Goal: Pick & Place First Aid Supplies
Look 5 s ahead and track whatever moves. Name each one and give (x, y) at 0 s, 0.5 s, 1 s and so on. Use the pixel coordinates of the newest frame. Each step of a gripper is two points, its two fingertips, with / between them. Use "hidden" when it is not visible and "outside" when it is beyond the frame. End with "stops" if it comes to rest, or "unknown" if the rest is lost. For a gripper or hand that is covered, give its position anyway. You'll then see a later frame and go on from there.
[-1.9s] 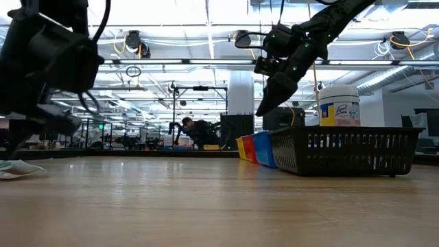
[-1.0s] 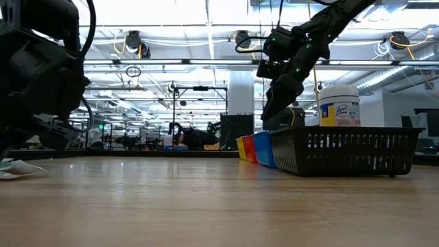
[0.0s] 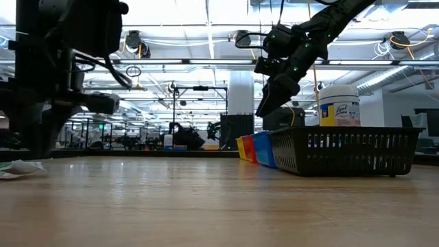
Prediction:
small white packet: (29, 165) (29, 165) (30, 162) (115, 124) (164, 107) (196, 90) (218, 80) (243, 101) (268, 121) hidden hidden
robot's left gripper: (29, 152)/(38, 153) (5, 156)/(32, 160) (32, 173)/(34, 173) (115, 126)/(115, 126) (175, 107)/(175, 107) (203, 84)/(203, 84) (213, 76)/(213, 76) (213, 77)/(213, 76) (197, 102)/(200, 93) (191, 105)/(194, 93) (137, 133)/(145, 124)
robot's right gripper: (262, 113)/(259, 112) (262, 113)/(259, 112) (262, 113)/(259, 112) (257, 108)/(255, 109) (239, 80)/(241, 94) (224, 60)/(226, 75) (222, 65)/(228, 77) (226, 75)/(226, 75) (264, 110)/(264, 110) (271, 112)/(270, 114) (269, 110)/(268, 114)

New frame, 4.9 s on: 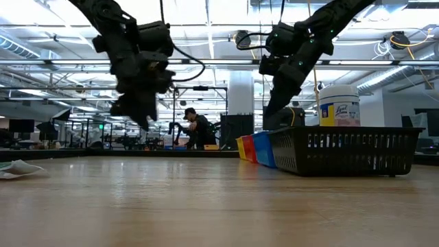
flat white packet: hidden hidden hidden hidden hidden (1, 163) (121, 118) (186, 89) (216, 76) hidden hidden
robot's left gripper: (150, 130)/(157, 120) (83, 155)/(94, 150) (18, 162)/(31, 158) outside outside outside (134, 113)/(134, 113) (198, 79)/(198, 79) (229, 61)/(229, 61) (221, 79)/(224, 76) (161, 123)/(166, 113)
robot's right gripper: (269, 110)/(268, 114) (268, 109)/(265, 113) (267, 107)/(264, 112) (261, 104)/(258, 109) (256, 100)/(254, 106) (251, 96)/(249, 102) (227, 62)/(228, 78) (220, 62)/(224, 80) (221, 66)/(225, 79) (237, 91)/(237, 91) (280, 122)/(280, 122)

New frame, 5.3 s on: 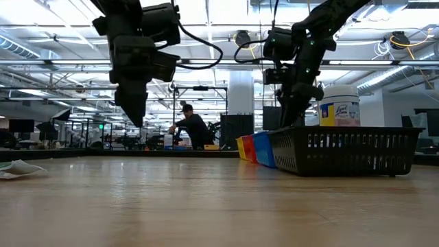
long white packet: hidden hidden hidden hidden hidden (111, 104) (209, 82) (235, 73) (259, 101) hidden hidden
robot's left gripper: (141, 126)/(143, 115) (75, 125)/(64, 112) outside outside outside (132, 98)/(132, 98) (210, 74)/(210, 74) (234, 65)/(234, 65) (221, 93)/(224, 88) (191, 111)/(195, 100) (133, 118)/(135, 105)
robot's right gripper: (286, 125)/(284, 124) (285, 125)/(279, 122) (281, 123)/(277, 121) (276, 121)/(272, 119) (275, 121)/(272, 118) (269, 116)/(267, 117) (238, 80)/(237, 93) (232, 73)/(232, 81) (253, 100)/(253, 101) (280, 122)/(280, 122) (287, 125)/(283, 124)

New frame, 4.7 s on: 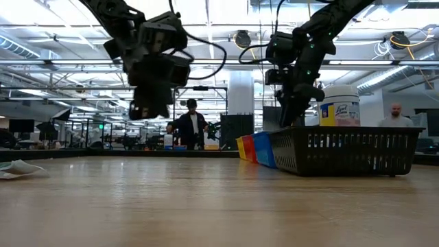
white and green gauze packet: (14, 168) (14, 168) (14, 168) (14, 168) (14, 171) (34, 132) (155, 106) (211, 78) (226, 58) (236, 69) (265, 98)
robot's left gripper: (169, 114)/(172, 102) (102, 114)/(102, 99) (61, 145)/(42, 139) (26, 155)/outside (20, 182)/outside (40, 128)/(39, 128) (173, 99)/(173, 99) (212, 70)/(212, 70) (226, 52)/(226, 52) (226, 54)/(226, 53) (191, 105)/(193, 97)
robot's right gripper: (285, 124)/(283, 124) (287, 125)/(283, 124) (287, 124)/(283, 124) (286, 124)/(283, 124) (286, 124)/(283, 124) (286, 124)/(283, 124) (268, 112)/(268, 117) (234, 76)/(232, 86) (221, 70)/(223, 77) (224, 73)/(224, 73) (272, 119)/(272, 119)

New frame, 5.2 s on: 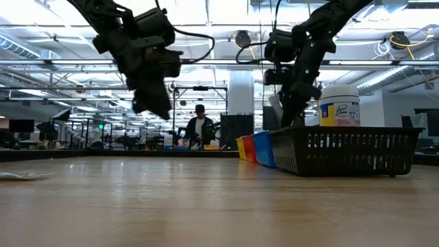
thin white bandage packet: (17, 176) (17, 176) (17, 176) (17, 176) (45, 157) (79, 134) (114, 110) (162, 84) (203, 65) (224, 61) (249, 82)
robot's left gripper: (170, 117)/(172, 108) (134, 118)/(135, 97) (84, 126)/(68, 99) (45, 136)/(9, 114) (25, 182)/outside (28, 185)/(18, 187) (114, 122)/(114, 122) (183, 74)/(183, 74) (207, 62)/(207, 62) (231, 52)/(231, 52) (226, 70)/(228, 66)
robot's right gripper: (283, 124)/(283, 124) (289, 126)/(285, 124) (288, 126)/(284, 124) (288, 126)/(284, 124) (286, 125)/(283, 123) (279, 123)/(277, 121) (278, 122)/(275, 120) (258, 109)/(259, 112) (222, 67)/(225, 75) (220, 63)/(223, 70) (238, 91)/(238, 91)

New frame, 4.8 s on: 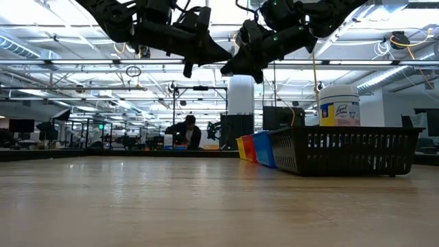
thin white bandage packet: (230, 60) (278, 114) hidden hidden hidden hidden hidden hidden hidden hidden hidden
robot's left gripper: (231, 55)/(231, 55) (208, 98)/(211, 85) (189, 113)/(191, 101) (193, 95)/(192, 78) (156, 71)/(158, 58) (130, 76)/(131, 64) (126, 75)/(128, 65) (127, 57)/(124, 46) (127, 77)/(127, 69) (115, 83)/(115, 75) (113, 76)/(114, 67)
robot's right gripper: (225, 73)/(225, 73) (276, 120)/(276, 120) (289, 126)/(288, 125) (263, 99)/(266, 106) (298, 76)/(304, 88) (317, 69)/(320, 84) (319, 78)/(323, 91) (319, 80)/(323, 92) (319, 81)/(324, 91) (328, 71)/(332, 80) (329, 72)/(335, 80)

